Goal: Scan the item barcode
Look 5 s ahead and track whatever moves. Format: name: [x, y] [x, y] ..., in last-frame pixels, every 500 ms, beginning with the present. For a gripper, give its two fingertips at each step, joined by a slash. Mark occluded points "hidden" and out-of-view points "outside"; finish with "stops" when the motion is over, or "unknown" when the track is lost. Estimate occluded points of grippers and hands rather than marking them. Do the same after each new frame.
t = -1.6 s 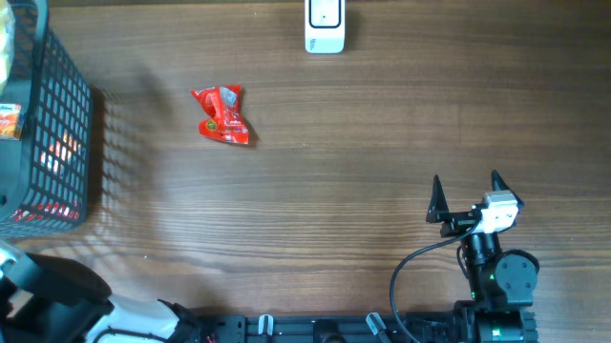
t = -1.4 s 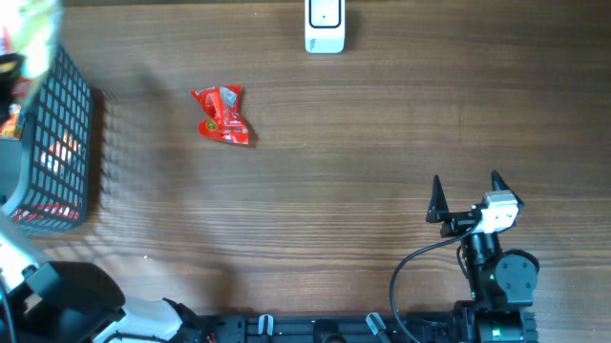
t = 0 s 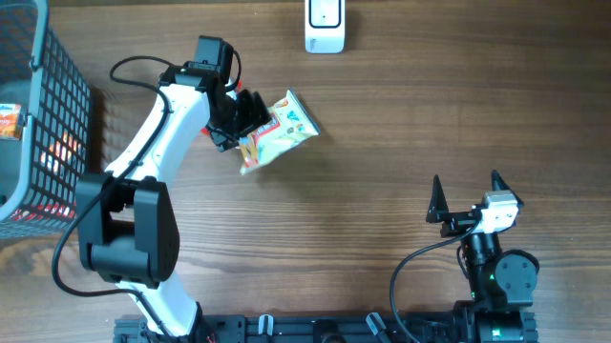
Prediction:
white and yellow snack bag: [278, 132] [286, 129] [290, 128] stops
small orange packet: [59, 152] hidden hidden [59, 152] [59, 152] [59, 152] [59, 152] [60, 161] [61, 171] stops
small orange packet: [9, 121] [9, 121] [9, 121] [9, 121] [9, 121] [9, 121] [9, 121] [10, 127] [11, 134] stops
long red sachet: [43, 212] [43, 212] [43, 212] [43, 212] [43, 212] [43, 212] [43, 212] [41, 221] [38, 233] stops
grey plastic basket: [36, 116] [36, 116] [36, 116] [36, 116] [36, 116] [36, 116] [36, 116] [38, 123] [40, 131] stops
robot's left gripper: [242, 140]/[271, 122] [250, 107]/[281, 85] [66, 62]/[103, 19] outside outside outside/[6, 138] [9, 205]/[24, 158] [13, 232]/[25, 186] outside/[4, 194] [11, 191]/[19, 143] [9, 183]/[25, 136]

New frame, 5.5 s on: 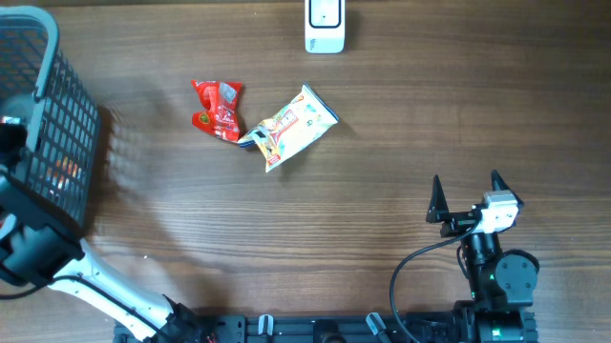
small orange packet: [64, 171] [64, 169] [65, 166] [65, 161] [59, 146] [23, 112] [36, 67] [119, 60] [200, 111] [207, 152] [197, 166]
robot's left gripper: [38, 186]/[49, 143] [53, 190]/[62, 147] [62, 195]/[66, 154] [62, 179]/[62, 165] [61, 167]/[62, 165] outside outside [121, 53]/[123, 50] [198, 129]/[200, 127] [188, 153]/[222, 127] [147, 113]/[182, 76]

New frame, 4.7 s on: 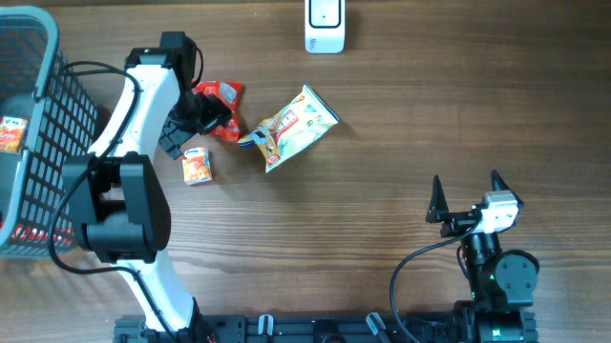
small orange packet: [11, 134] hidden [11, 134] [11, 134] [13, 135] [16, 136] hidden hidden [11, 118] [44, 96] [99, 60]
robot's left gripper: [186, 156]/[222, 129] [73, 65]/[103, 14] outside outside outside [1, 149]/[10, 109] [7, 149]/[16, 112] [10, 135]/[11, 129] [17, 140]/[17, 139] outside [77, 58]/[77, 56]

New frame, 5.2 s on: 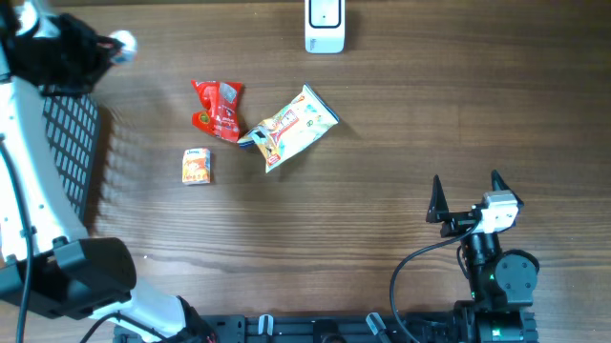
small orange packet: [121, 46] [161, 90] [200, 134] [232, 170] stops
robot's left gripper: [119, 52]/[121, 50] [186, 119]/[193, 113] [200, 148]/[238, 124] [107, 90]/[142, 50] outside outside outside outside outside outside outside

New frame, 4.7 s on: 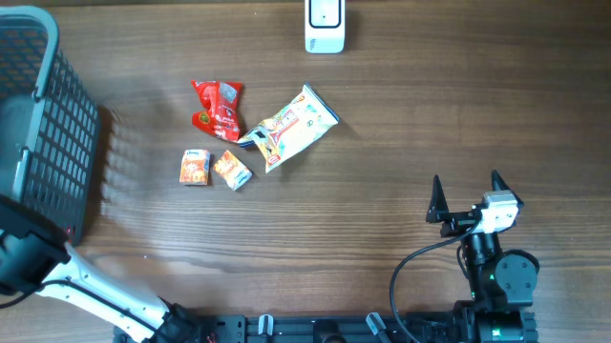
robot's left gripper: outside outside outside outside/[11, 206] [23, 247]/[40, 214] [37, 240]/[50, 210] [40, 244]/[54, 211] [41, 247]/[55, 213] [47, 232]/[50, 224] [41, 247]/[52, 223] [47, 232]/[47, 232]

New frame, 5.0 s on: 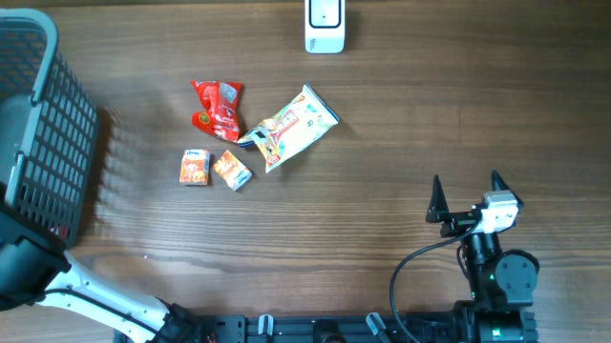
long red sachet: [33, 228] [32, 209] [32, 196] [37, 196] [37, 196] [37, 196] [37, 196] [37, 193] [17, 167] [8, 120] [64, 84]
robot's left gripper: [47, 232]/[47, 232] [35, 218]/[35, 218] [27, 172]/[27, 172] [20, 187]/[24, 152] [34, 211]/[42, 166] [41, 209]/[47, 174] [44, 193]/[44, 193] [46, 195]/[46, 195] outside outside [52, 51]/[52, 51]

